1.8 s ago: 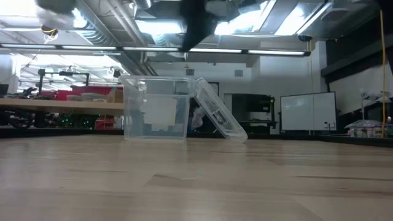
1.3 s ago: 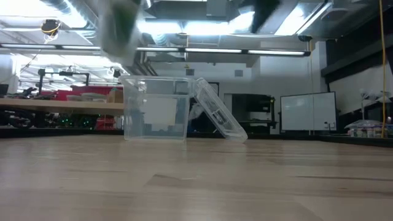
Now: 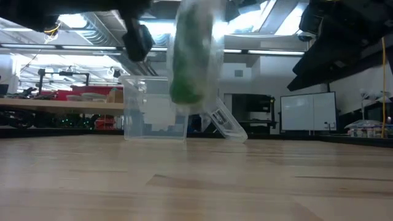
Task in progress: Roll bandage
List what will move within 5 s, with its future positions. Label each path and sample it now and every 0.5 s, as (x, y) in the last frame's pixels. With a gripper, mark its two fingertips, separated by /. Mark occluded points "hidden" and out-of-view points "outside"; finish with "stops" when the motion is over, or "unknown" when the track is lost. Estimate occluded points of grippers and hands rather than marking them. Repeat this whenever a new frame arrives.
clear zipper bag: (196, 46) (182, 50) (168, 48) (158, 46) (153, 45) (147, 44) (139, 45) (138, 53) (170, 76) (205, 90) (243, 80)
green can: (190, 55) (185, 60) (182, 53) (177, 49) (174, 48) (175, 50) (175, 52) (168, 60) (186, 87) (222, 105) (260, 90)
robot's left gripper: outside outside outside outside outside outside outside outside outside outside (184, 9)/outside
robot's right gripper: (294, 74)/(289, 90) (286, 61)/(282, 82) (270, 35)/(252, 51) (230, 20)/(212, 34) (205, 14)/(189, 21) (217, 9)/(188, 21) outside/(186, 2) (207, 14)/(206, 15) (236, 67)/(236, 67) (252, 72)/(252, 72) (271, 34)/(271, 34)

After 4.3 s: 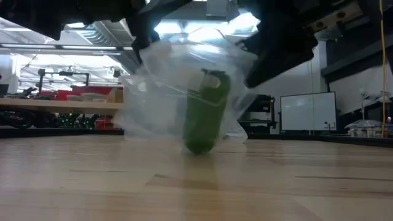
clear zipper bag: (190, 93) (228, 84) (251, 75) (240, 62) (231, 55) (224, 52) (219, 55) (200, 71) (194, 93) (197, 96) (200, 99)
green can: (206, 112) (244, 96) (268, 83) (255, 70) (241, 62) (234, 60) (232, 62) (221, 78) (208, 107) (212, 109) (216, 110)
robot's left gripper: outside outside (175, 56)/(172, 29) (175, 60)/(173, 39) (183, 44)/(182, 26) (188, 34)/(187, 16) (186, 26)/(186, 25) (170, 11)/(170, 11) (141, 72)/(141, 72) (149, 62)/(149, 62) (155, 66)/(155, 66)
robot's right gripper: (249, 85)/(248, 85) (253, 38)/(253, 38) (296, 25)/(296, 25) (270, 18)/(270, 18) (265, 10)/(265, 10) (265, 9)/(265, 10) (267, 12)/(267, 12) (275, 56)/(274, 58) (271, 58)/(269, 62) (215, 25)/(209, 43) (184, 17)/(176, 43)

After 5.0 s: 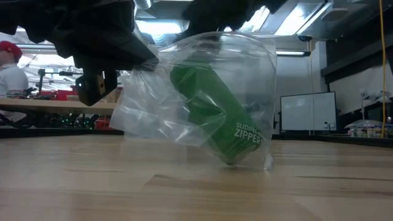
clear zipper bag: (200, 99) (199, 99) (199, 99) (198, 98) (192, 104) (186, 111) (167, 118) (173, 120) (181, 117) (189, 117) (193, 115)
green can: (216, 110) (215, 110) (215, 110) (215, 109) (189, 115) (162, 120) (132, 124) (142, 127) (159, 128) (169, 129) (178, 128)
robot's left gripper: (155, 66)/(155, 66) (153, 68)/(153, 68) (156, 62)/(156, 62) (156, 62)/(156, 62) (158, 64)/(158, 64) (159, 63)/(159, 63) (160, 61)/(160, 61) (160, 72)/(161, 55) (165, 76)/(168, 57) (168, 67)/(168, 66) (173, 59)/(173, 59)
robot's right gripper: (184, 17)/(176, 43) (153, 28)/(148, 52) (152, 42)/(148, 65) (148, 44)/(145, 58) (162, 58)/(161, 62) (172, 66)/(172, 68) (187, 80)/(186, 82) (183, 77)/(182, 79) (175, 59)/(174, 61) (178, 62)/(178, 64) (192, 67)/(191, 69)

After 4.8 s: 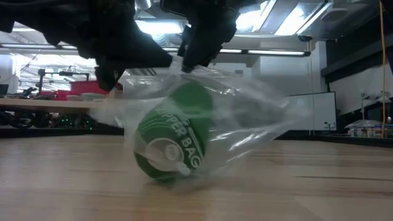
clear zipper bag: (193, 118) (192, 110) (191, 101) (185, 98) (172, 97) (148, 98) (133, 94) (134, 67) (133, 50) (110, 45) (65, 36)
green can: (174, 131) (185, 124) (196, 117) (188, 113) (166, 110) (137, 105) (121, 100) (124, 82) (123, 64) (99, 52) (50, 39)
robot's left gripper: (172, 62)/(172, 62) (170, 59)/(170, 59) (168, 69)/(170, 51) (180, 60)/(182, 44) (183, 44)/(183, 44) (176, 41)/(176, 41) (175, 36)/(175, 36) (178, 22)/(178, 22) outside outside outside
robot's right gripper: (189, 66)/(188, 68) (199, 66)/(198, 68) (187, 40)/(186, 42) (167, 23)/(167, 25) (179, 31)/(178, 33) (185, 40)/(183, 44) (186, 43)/(186, 45) (190, 45)/(189, 46) (201, 75)/(201, 75) (199, 74)/(198, 75) (142, 28)/(143, 45)

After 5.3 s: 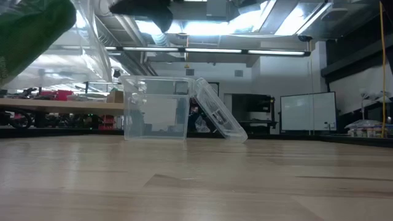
clear zipper bag: (43, 31) (43, 30) (43, 30) (43, 28) (43, 29) (47, 33) (53, 38) (52, 35) (57, 39) (66, 54) (68, 60)
green can: (25, 34) (24, 32) (23, 31) (22, 28) (23, 29) (25, 34) (27, 40) (21, 36) (25, 44) (38, 67) (44, 77)
robot's right gripper: outside/(112, 9) outside outside outside outside outside outside outside outside outside outside

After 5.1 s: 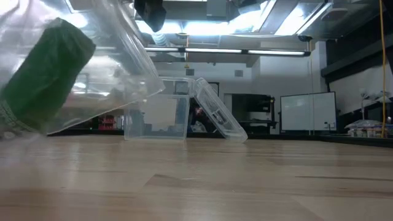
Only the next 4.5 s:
clear zipper bag: (68, 60) (49, 31) (52, 34) (50, 33) (49, 33) (57, 39) (71, 48) (55, 44) stops
green can: (45, 77) (15, 31) (17, 35) (16, 31) (17, 31) (29, 42) (48, 61) (32, 60) (39, 62) (34, 64)

